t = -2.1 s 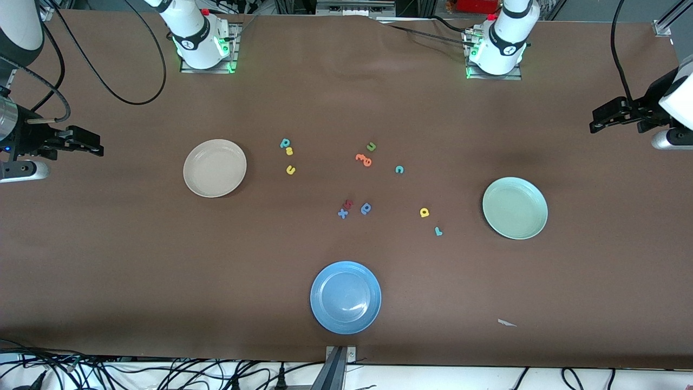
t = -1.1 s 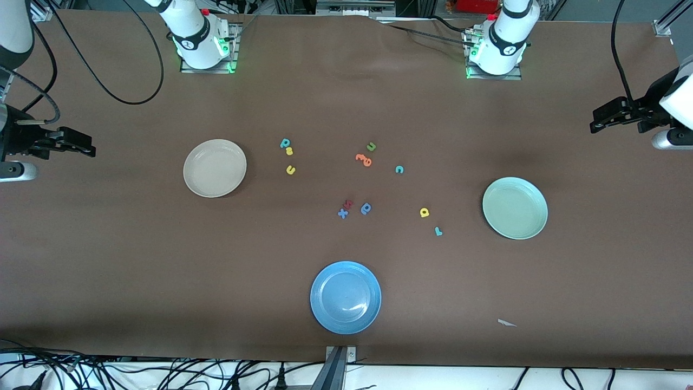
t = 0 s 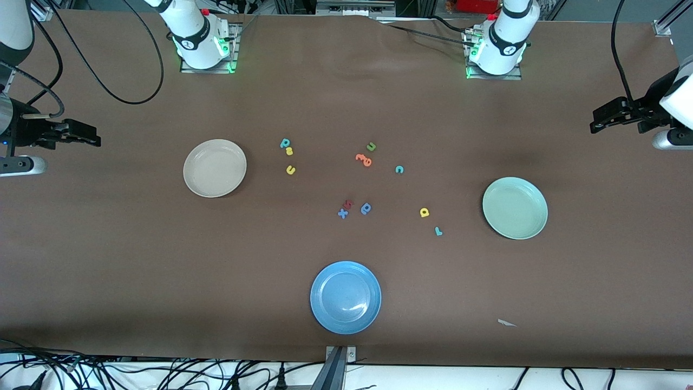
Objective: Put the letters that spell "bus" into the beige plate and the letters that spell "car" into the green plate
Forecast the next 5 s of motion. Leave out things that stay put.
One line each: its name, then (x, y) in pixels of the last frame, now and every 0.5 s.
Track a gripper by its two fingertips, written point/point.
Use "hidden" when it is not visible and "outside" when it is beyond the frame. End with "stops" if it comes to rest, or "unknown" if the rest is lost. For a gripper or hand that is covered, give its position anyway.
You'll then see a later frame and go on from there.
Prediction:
robot's left gripper: (591, 129)/(635, 129) (591, 129)/(635, 129) (591, 129)/(635, 129) (591, 130)/(635, 129) (591, 130)/(635, 129) (591, 130)/(635, 129) (591, 130)/(635, 129) (591, 130)/(635, 130) (588, 133)/(632, 132) (541, 161)/(581, 160) (448, 202)/(479, 196)
robot's right gripper: (57, 146)/(98, 143) (64, 138)/(104, 135) (72, 139)/(112, 135) (72, 140)/(112, 135) (73, 140)/(112, 136) (72, 141)/(111, 137) (67, 140)/(107, 136) (79, 159)/(115, 157) (76, 162)/(113, 157) (79, 164)/(117, 157) (109, 167)/(144, 163)

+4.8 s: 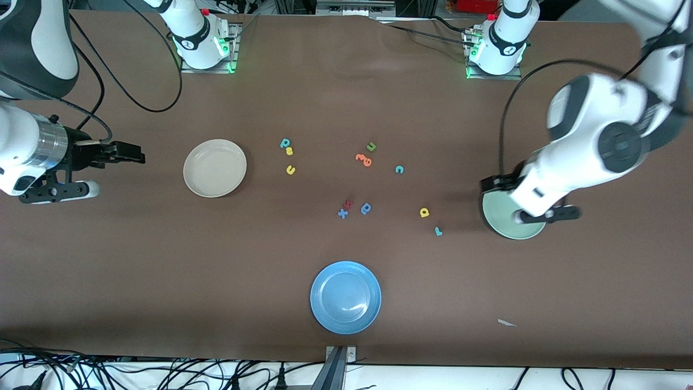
robot's left gripper: (484, 189)/(519, 186) (422, 212)/(451, 204) (415, 220)/(441, 211) (411, 219)/(436, 210) (412, 216)/(432, 209) (415, 216)/(428, 211) (418, 215)/(425, 212) (445, 213)/(453, 211) (496, 208)/(505, 209) (501, 206)/(521, 212) (452, 218)/(481, 215)
robot's right gripper: (106, 164)/(142, 159) (110, 174)/(145, 170) (181, 183)/(214, 181) (230, 167)/(260, 163) (260, 151)/(287, 148) (279, 160)/(304, 157) (281, 169)/(305, 164) (271, 181)/(293, 177) (278, 178)/(301, 174) (281, 175)/(298, 173) (288, 171)/(293, 170)

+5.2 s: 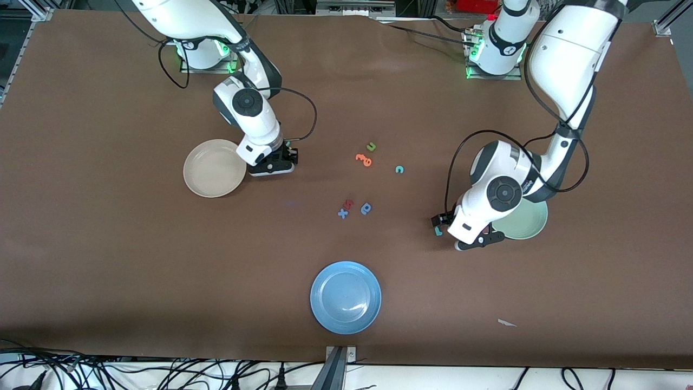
robot's left gripper: (439, 222)/(466, 216) (428, 228)/(452, 219) (430, 230)/(445, 224) (435, 231)/(441, 228) (437, 230)/(439, 230) (453, 230)/(455, 229) (457, 227)/(459, 227) (442, 235)/(461, 228) (438, 242)/(456, 235) (439, 242)/(451, 237) (440, 242)/(450, 238)
robot's right gripper: (284, 168)/(284, 168) (266, 167)/(266, 167) (222, 172)/(222, 172) (216, 171)/(233, 168) (242, 154)/(270, 152) (269, 143)/(297, 142) (278, 147)/(303, 145) (282, 148)/(300, 146) (284, 150)/(294, 149) (288, 150)/(289, 150) (276, 148)/(277, 148)

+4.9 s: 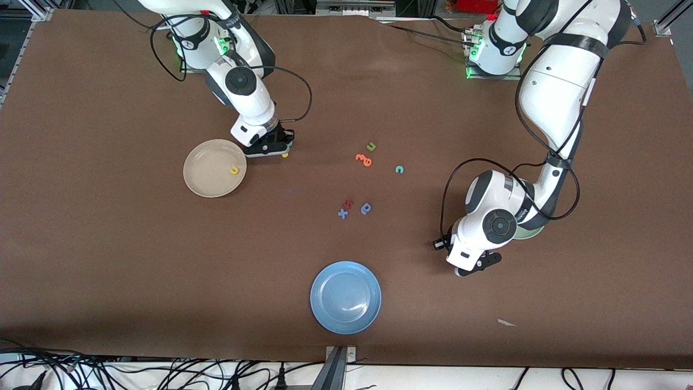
yellow letter s: (285, 154) (285, 154) (285, 154) hidden hidden hidden (231, 179) (228, 184) stops
robot's left gripper: (440, 242)/(450, 238) (441, 242)/(449, 239) (442, 241)/(448, 239) (442, 241)/(448, 239) (460, 232)/(465, 231) (500, 219)/(507, 218) (507, 211)/(513, 211) (497, 199)/(520, 198) (429, 179)/(459, 176) (393, 167)/(421, 165) (391, 168)/(417, 168)
robot's right gripper: (279, 149)/(281, 149) (274, 150)/(284, 149) (271, 151)/(296, 148) (275, 154)/(289, 152) (279, 155)/(285, 154) (248, 161)/(255, 160) (221, 169)/(230, 166) (244, 155)/(271, 152) (271, 146)/(297, 143) (278, 144)/(302, 141) (282, 144)/(295, 142)

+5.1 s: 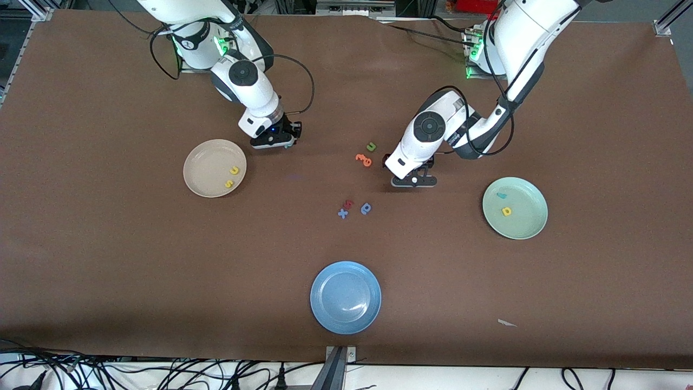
teal letter b: (286, 145) (277, 147) hidden (232, 165) stops
robot's left gripper: (391, 168)/(416, 168) (391, 165)/(410, 166) (392, 166)/(407, 166) (391, 167)/(403, 167) (393, 167)/(401, 167) (419, 179)/(427, 179) (483, 193)/(492, 194) (509, 201)/(528, 202) (514, 204)/(545, 204) (532, 197)/(565, 197) (561, 166)/(598, 166)
robot's right gripper: (284, 144)/(295, 142) (278, 146)/(286, 145) (230, 161)/(239, 159) (216, 163)/(235, 158) (179, 159)/(213, 156) (101, 155)/(140, 156) (60, 142)/(103, 143) (66, 157)/(108, 160) (65, 156)/(106, 159) (65, 154)/(107, 156) (63, 151)/(105, 153)

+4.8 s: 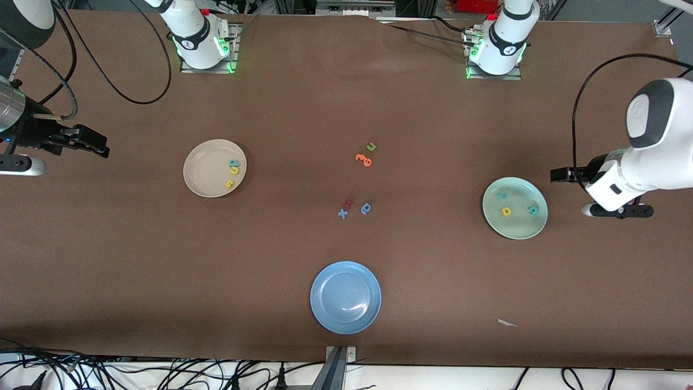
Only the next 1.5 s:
robot's left gripper: (552, 178)/(588, 178) (574, 153)/(613, 154) stops

